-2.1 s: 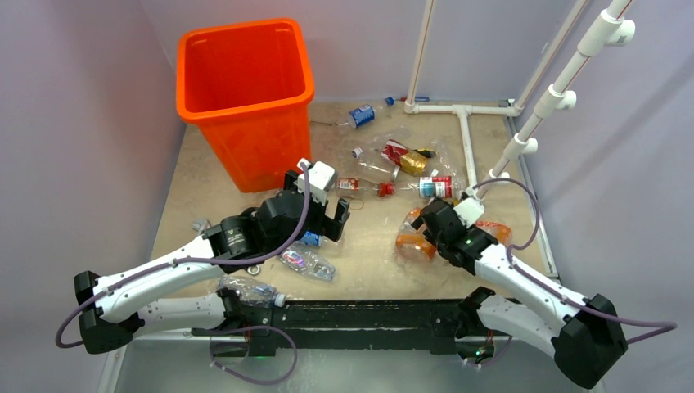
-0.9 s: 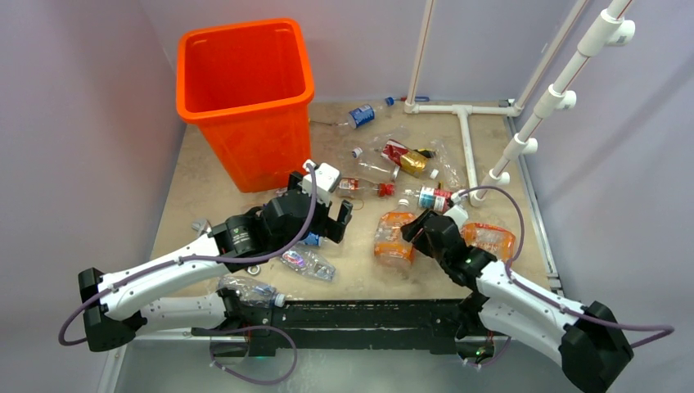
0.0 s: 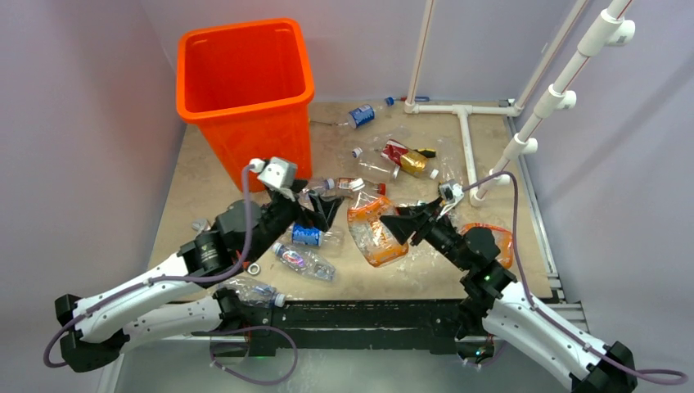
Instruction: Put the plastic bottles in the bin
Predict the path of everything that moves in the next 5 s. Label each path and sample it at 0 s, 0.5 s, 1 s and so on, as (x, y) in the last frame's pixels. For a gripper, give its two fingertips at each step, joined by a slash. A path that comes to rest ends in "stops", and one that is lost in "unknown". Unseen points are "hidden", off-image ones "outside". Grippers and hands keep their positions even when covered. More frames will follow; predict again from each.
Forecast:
crushed orange-label bottle with white cap: (375, 226) (370, 223) (365, 215) (360, 201) (355, 188) hidden hidden hidden hidden hidden hidden
robot's left gripper: (309, 179)/(342, 195) (322, 163)/(352, 182) (350, 177)/(362, 191) (359, 185)/(363, 192) (338, 155)/(346, 163) (245, 49)/(261, 51) (252, 12)/(267, 11) (209, 18)/(222, 14) (229, 54)/(261, 49) (221, 54)/(263, 41) (270, 121)/(303, 132)
robot's right gripper: (382, 215)/(391, 208) (376, 214)/(383, 200) (379, 214)/(385, 198) (378, 215)/(385, 197) (378, 217)/(392, 191) (389, 207)/(406, 186) (392, 208)/(411, 192) (387, 223)/(403, 212) (383, 228)/(399, 216) (381, 227)/(398, 217) (380, 222)/(401, 209)

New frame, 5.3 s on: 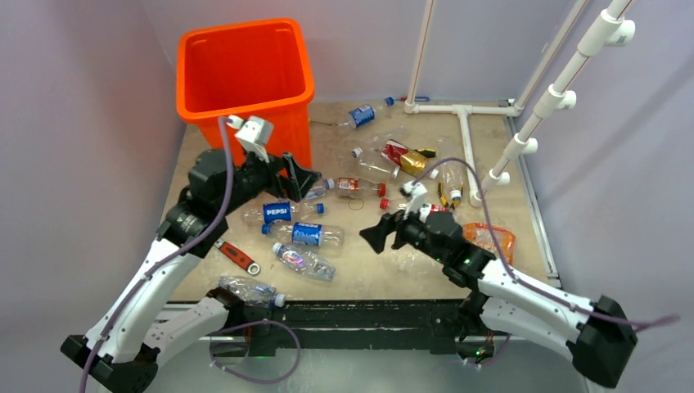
blue-label bottle with blue cap: (305, 233) (305, 233) (305, 233) (305, 233) (310, 235) (330, 244) (338, 252) (339, 252) (342, 245) (354, 226) (368, 205)
robot's left gripper: (290, 161)/(319, 173) (292, 179)/(321, 190) (278, 175)/(310, 183) (275, 176)/(307, 182) (275, 175)/(307, 182) (275, 175)/(306, 181) (277, 176)/(307, 182) (278, 176)/(308, 182) (278, 177)/(309, 182) (271, 161)/(302, 166) (293, 125)/(318, 144)
robot's right gripper: (360, 232)/(383, 219) (342, 246)/(366, 231) (320, 236)/(343, 217) (317, 242)/(334, 224) (325, 243)/(339, 228) (341, 244)/(362, 228) (330, 249)/(353, 228) (339, 263)/(357, 242) (341, 261)/(352, 247) (345, 241)/(357, 229) (354, 224)/(364, 209)

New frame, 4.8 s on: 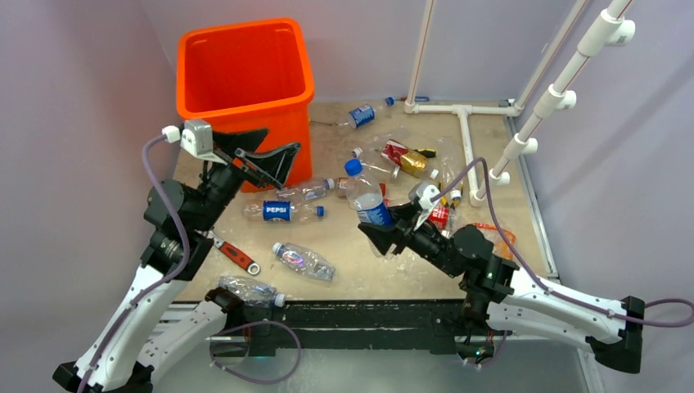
blue-label bottle with blue cap: (369, 206) (367, 202) (356, 205) (356, 205) (356, 205) (332, 148) (293, 65) hidden hidden (280, 98) hidden
robot's left gripper: (270, 127)/(299, 142) (322, 133)/(338, 160) (351, 157)/(357, 182) (356, 161)/(360, 181) (357, 164)/(358, 174) (331, 121)/(338, 130) outside (225, 8)/(240, 4) (251, 40)/(264, 39) (232, 37)/(277, 30) (290, 102)/(317, 123)
robot's right gripper: (358, 224)/(369, 211) (353, 218)/(362, 203) (343, 220)/(352, 205) (343, 221)/(353, 206) (343, 222)/(353, 206) (362, 231)/(380, 200) (364, 233)/(384, 210) (355, 238)/(378, 221) (358, 240)/(381, 224) (364, 233)/(388, 220) (354, 243)/(378, 225)

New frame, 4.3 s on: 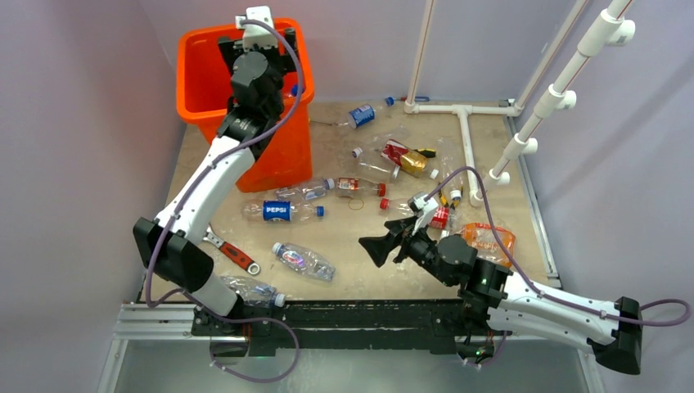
clear purple-label bottle with white cap: (305, 262) (305, 262) (305, 262) (305, 262) (305, 262) (304, 263) (307, 261) (323, 232) (357, 210) (350, 210) (343, 215)
robot's left gripper: (239, 44)/(282, 39) (250, 61)/(289, 73) (329, 165)/(349, 185) (298, 167)/(327, 183) (289, 166)/(320, 178) (289, 166)/(320, 178) (290, 166)/(321, 178) (282, 161)/(313, 172) (307, 161)/(328, 180) (319, 173)/(333, 197) (327, 183)/(333, 196)
robot's right gripper: (360, 238)/(384, 223) (360, 236)/(385, 220) (343, 249)/(364, 229) (332, 264)/(351, 243) (312, 273)/(328, 251) (313, 279)/(326, 258) (319, 273)/(327, 262) (336, 255)/(346, 244) (357, 238)/(367, 230) (348, 240)/(357, 229) (343, 242)/(352, 231)

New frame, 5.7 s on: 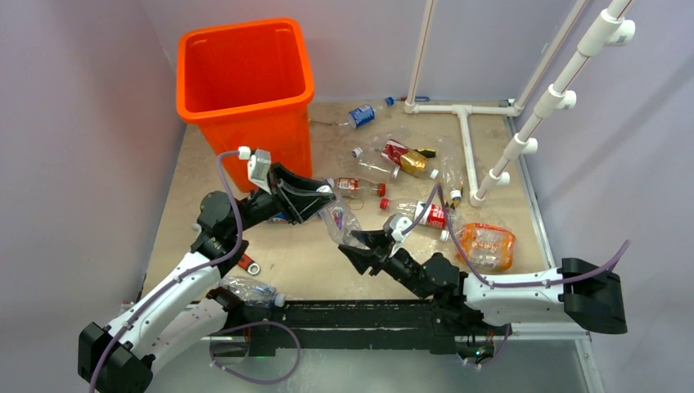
clear purple-label bottle with white cap: (338, 218) (338, 204) (331, 148) hidden hidden hidden hidden hidden hidden hidden hidden
robot's left gripper: (331, 186)/(335, 195) (327, 183)/(331, 192) (308, 114)/(316, 123) outside (226, 61)/(239, 60) (220, 80)/(232, 77) (217, 84)/(252, 75) (197, 54)/(238, 41) (302, 148)/(326, 158) (307, 180)/(326, 194) (311, 182)/(328, 199)
robot's right gripper: (340, 244)/(350, 231) (346, 244)/(367, 221) (375, 236)/(397, 219) (347, 252)/(372, 234) (347, 251)/(373, 233) (348, 253)/(373, 234) (348, 255)/(374, 236) (347, 233)/(378, 219) (384, 197)/(416, 196) (387, 202)/(417, 198) (372, 209)/(401, 201)

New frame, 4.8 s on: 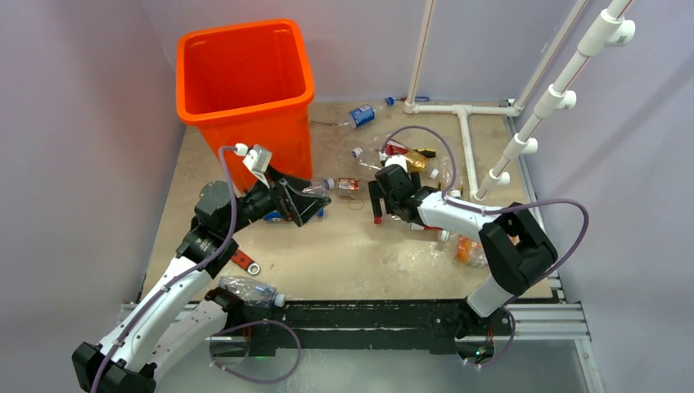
red-and-white-label bottle with red cap: (415, 219) (415, 226) (415, 228) (416, 227) (421, 222) (415, 208) (402, 188) (389, 171) (383, 161) (382, 158) (378, 156)
robot's left gripper: (311, 182)/(329, 198) (312, 184)/(330, 199) (318, 195)/(336, 204) (318, 196)/(337, 203) (318, 196)/(337, 204) (318, 196)/(336, 204) (314, 190)/(333, 199) (301, 162)/(316, 183) (333, 176)/(339, 191) (343, 192)/(345, 205) (342, 197)/(344, 203)
robot's right gripper: (380, 206)/(409, 199) (373, 190)/(404, 185) (398, 206)/(424, 222) (410, 220)/(428, 245) (415, 214)/(424, 242) (414, 207)/(423, 228) (384, 193)/(396, 200) (375, 176)/(379, 177) (371, 168)/(372, 166) (367, 165)/(369, 163) (363, 169)/(366, 165)

